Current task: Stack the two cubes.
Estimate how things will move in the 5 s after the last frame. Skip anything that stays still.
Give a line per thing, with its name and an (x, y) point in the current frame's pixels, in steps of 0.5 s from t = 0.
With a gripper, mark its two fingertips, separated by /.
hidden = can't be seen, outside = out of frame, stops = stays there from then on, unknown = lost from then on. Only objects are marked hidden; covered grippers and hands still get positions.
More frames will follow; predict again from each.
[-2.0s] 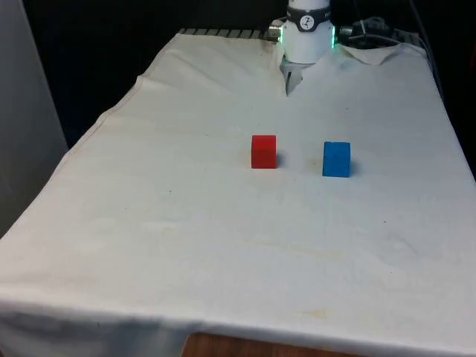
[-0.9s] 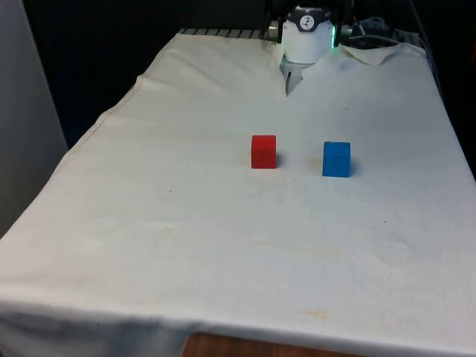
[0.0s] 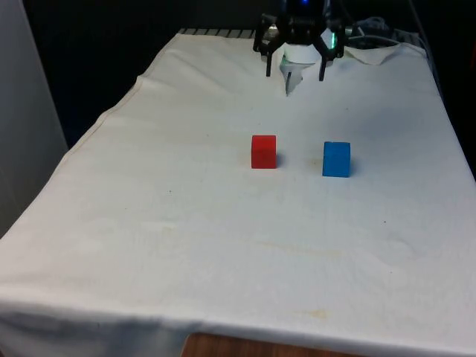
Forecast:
robot gripper: (268, 76)/(321, 80) (267, 80)/(320, 84) (267, 82)/(319, 86) (262, 93)/(314, 97) (258, 99)/(309, 104) (251, 109)/(301, 114) (245, 121)/(295, 125) (240, 132)/(288, 136) (237, 143)/(281, 146) (238, 151)/(274, 154) (240, 149)/(273, 152)

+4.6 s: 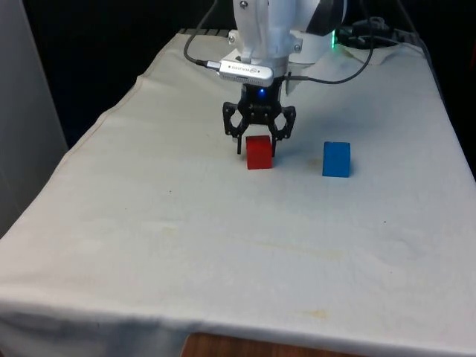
red cube: (259, 152) (258, 147) (258, 141) (263, 136) (272, 130) (287, 128) (306, 129) (324, 129) (337, 132) (341, 134) (342, 136)
robot gripper: (239, 153)/(273, 156) (241, 148)/(273, 152) (242, 143)/(272, 147) (249, 138)/(278, 142) (257, 132)/(288, 136) (273, 131)/(303, 135) (291, 132)/(322, 135) (308, 132)/(339, 135) (321, 135)/(352, 137) (324, 138)/(356, 139) (325, 139)/(356, 141)

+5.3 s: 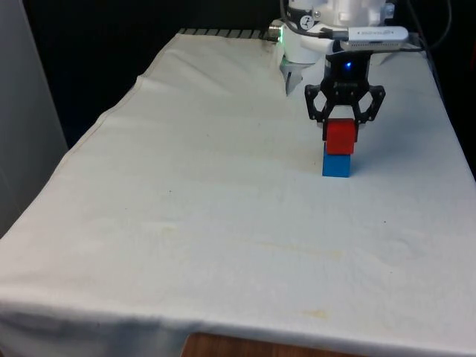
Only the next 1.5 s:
robot gripper: (324, 140)/(356, 141) (322, 141)/(353, 143) (315, 138)/(361, 139) (314, 126)/(364, 128)

